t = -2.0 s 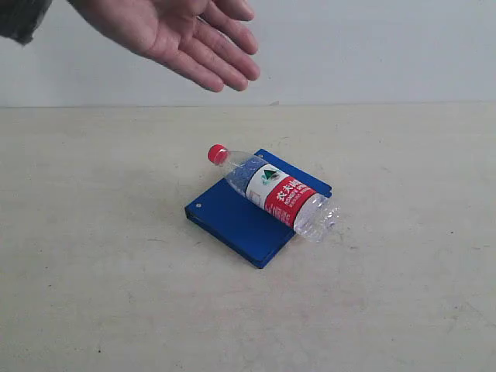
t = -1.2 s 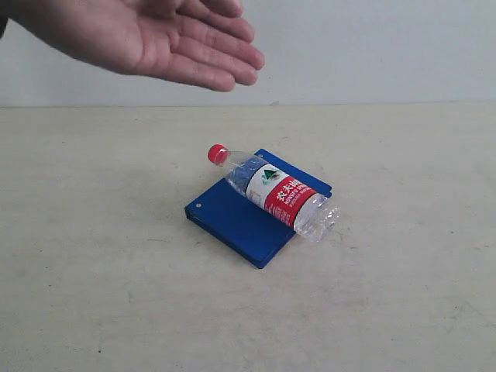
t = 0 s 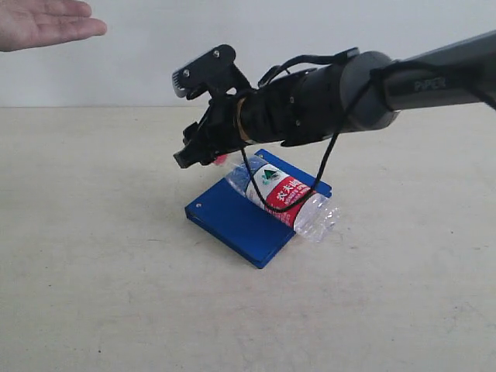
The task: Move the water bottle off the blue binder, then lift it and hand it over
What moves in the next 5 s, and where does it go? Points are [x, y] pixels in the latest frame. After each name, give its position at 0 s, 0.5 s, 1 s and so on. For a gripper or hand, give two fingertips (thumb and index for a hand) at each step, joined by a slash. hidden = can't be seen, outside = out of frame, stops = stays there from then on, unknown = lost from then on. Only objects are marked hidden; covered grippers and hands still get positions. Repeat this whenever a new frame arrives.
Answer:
clear water bottle with red cap: [277, 194] [279, 193] [307, 173] [340, 134] [353, 120] [356, 116] [347, 113] [345, 109] [352, 101] [356, 87] [345, 109]
human hand: [68, 2]/[89, 11] [34, 8]/[63, 13] [35, 7]/[59, 18] [59, 7]/[72, 32] [84, 19]/[96, 50] [93, 36]/[104, 68] [89, 39]/[97, 68] [87, 42]/[93, 68] stops
robot's right gripper: [187, 143]/[217, 122] [219, 167]/[240, 147] [268, 139]/[290, 125] [315, 65]/[340, 55] [309, 72]/[332, 59] [335, 65]/[361, 57] [306, 60]/[331, 57] [340, 63]/[376, 62] [340, 52]/[379, 46] [340, 28]/[379, 22] [327, 55]/[371, 39]

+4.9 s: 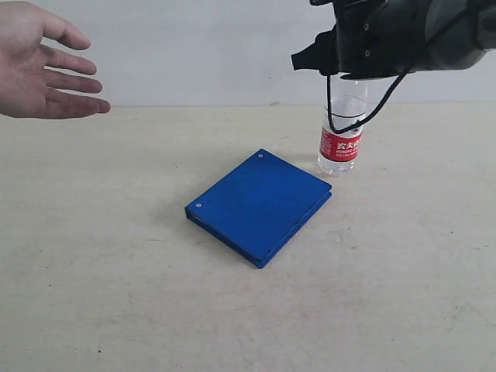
human hand: [88, 45]/[94, 70] [84, 42]/[90, 67] [67, 26]/[76, 51] [19, 0]/[43, 18] [68, 11]/[83, 27] [124, 20]/[138, 37] outside [147, 0]/[182, 0] outside outside outside
robot's left gripper: outside outside outside outside outside outside outside outside [55, 168]/[57, 169] [109, 192]/[112, 193] [148, 181]/[170, 182]
robot's right gripper: [333, 52]/[371, 41] [342, 32]/[394, 9] outside outside [406, 195]/[406, 195] [369, 236]/[369, 236] [370, 241]/[370, 241] [385, 253]/[385, 253] [290, 219]/[290, 219] [464, 163]/[464, 163] [367, 242]/[381, 245]

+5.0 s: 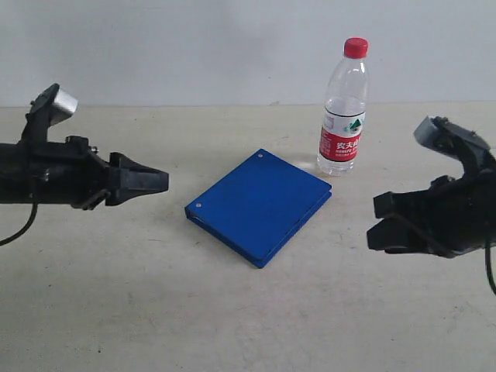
blue binder: [259, 208] [259, 208] [260, 208] [275, 213] [275, 213] [269, 212] [260, 209] [252, 203] [245, 193] [241, 195] [238, 200]
human hand: outside outside outside outside [105, 6]/[112, 37] [102, 5]/[110, 35] [99, 2]/[108, 30] [93, 0]/[106, 25] [87, 0]/[105, 12] [84, 0]/[100, 3] [79, 0]/[94, 2]
robot's left gripper: [148, 181]/[170, 182] [172, 186]/[191, 183] [206, 196]/[222, 192] [232, 200]/[241, 194] [221, 198]/[233, 192] [221, 186]/[234, 179] [222, 187]/[235, 179] [222, 183]/[235, 177] [172, 173]/[184, 167] [178, 175]/[185, 174] [200, 196]/[207, 197]
robot's right gripper: [367, 242]/[381, 245] [303, 225]/[334, 239] [291, 227]/[319, 243] [277, 215]/[302, 233] [317, 219]/[347, 232] [279, 210]/[295, 223] [269, 192]/[281, 205] [264, 192]/[275, 205] [250, 203]/[250, 203] [245, 209]/[245, 209] [245, 215]/[245, 215]

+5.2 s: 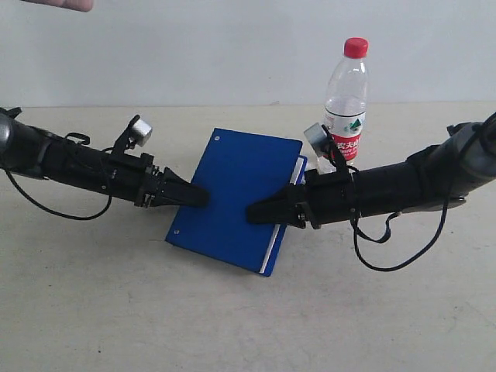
blue binder: [238, 202] [237, 205] [219, 195] [172, 154] [124, 114] [101, 71] [100, 41] [104, 105] [107, 169] [100, 170] [97, 148]
human hand: [77, 0]/[91, 4] outside outside outside outside outside outside outside [64, 128]/[50, 159] [55, 116]/[44, 147] [47, 97]/[39, 129]
robot's left gripper: [200, 200]/[210, 200] [223, 195]/[230, 197] [212, 185]/[217, 186] [182, 145]/[185, 147] [104, 83]/[113, 89] outside outside outside outside stops
robot's right gripper: [245, 216]/[245, 216] [240, 227]/[240, 227] [228, 230]/[241, 232] [269, 268]/[275, 268] [291, 190]/[291, 190] [448, 91]/[448, 91] [438, 94]/[438, 94] outside outside outside outside

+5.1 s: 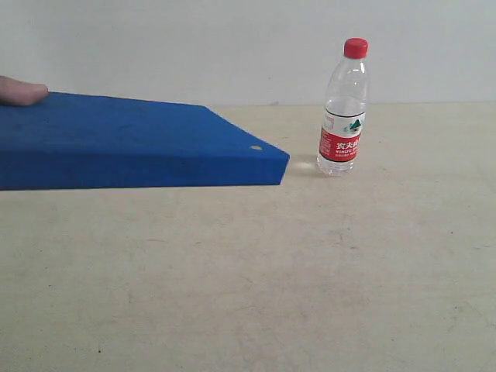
blue binder: [97, 143] [102, 137] [120, 152] [123, 152] [120, 152] [117, 153] [113, 153] [109, 149] [109, 144] [105, 145] [101, 142]
human hand: [45, 91]/[37, 124] [48, 82]/[39, 116] [65, 89]/[54, 124] [71, 87]/[58, 123] [71, 86]/[58, 122] [71, 87]/[58, 123] [69, 87]/[57, 123] [61, 82]/[50, 118] [56, 75]/[47, 112] [53, 76]/[45, 113] [50, 76]/[42, 113]

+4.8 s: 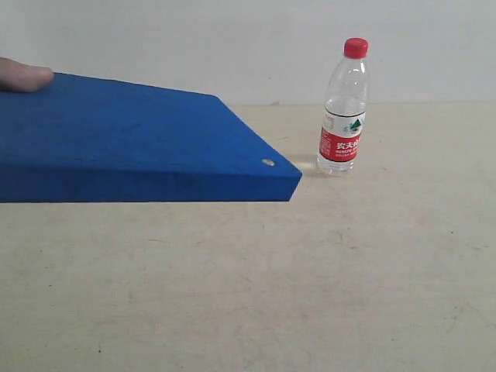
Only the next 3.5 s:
blue binder: [101, 142] [101, 143] [105, 149] [109, 154] [102, 186] [105, 193] [105, 195] [84, 190]
human hand: [50, 75]/[42, 112] [50, 77]/[42, 114] [57, 83]/[47, 120] [64, 90]/[53, 126] [68, 130]/[55, 161] [75, 136]/[60, 167] [72, 134]/[58, 166] [38, 123]/[28, 157]

